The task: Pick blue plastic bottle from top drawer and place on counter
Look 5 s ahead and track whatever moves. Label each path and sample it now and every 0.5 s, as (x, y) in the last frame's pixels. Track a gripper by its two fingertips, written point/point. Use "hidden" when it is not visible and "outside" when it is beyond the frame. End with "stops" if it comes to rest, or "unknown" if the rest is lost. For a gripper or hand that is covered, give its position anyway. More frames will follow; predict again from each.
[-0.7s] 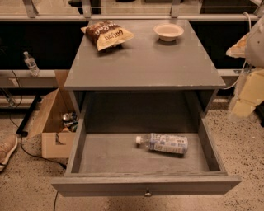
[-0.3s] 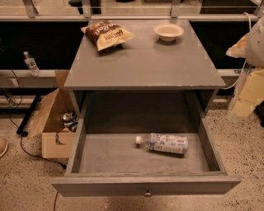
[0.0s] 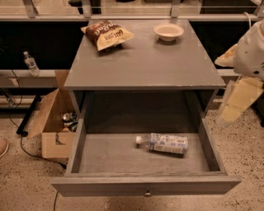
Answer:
clear plastic bottle with blue label: (164, 143) (164, 143) (164, 143) (164, 143) (164, 143) (164, 143) (164, 143) (164, 143) (164, 143) (166, 142) (175, 131)
robot gripper with yellow fingers: (221, 123)/(215, 62) (195, 131)/(193, 81) (182, 137)/(183, 93) (176, 143)/(177, 101) (168, 147)/(171, 108) (163, 150)/(166, 114) (162, 155)/(166, 120) (162, 155)/(165, 126) (162, 155)/(163, 131) (164, 148)/(167, 131) (173, 137)/(175, 119)

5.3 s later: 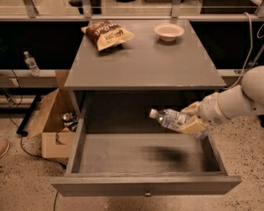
clear plastic bottle with blue label: (181, 123) (191, 104) (196, 86) (198, 70) (195, 62) (192, 53) (186, 49) (177, 47) (170, 46) (167, 47) (163, 47)
robot gripper with yellow fingers: (178, 130)/(181, 112) (189, 112)/(191, 92) (193, 92)/(197, 74) (194, 75)/(199, 60) (190, 67)/(196, 53) (186, 58)/(193, 45) (180, 54)/(186, 41) (171, 52)/(178, 40) (165, 52)/(172, 39) (161, 52)/(168, 40) (157, 52)/(165, 40)

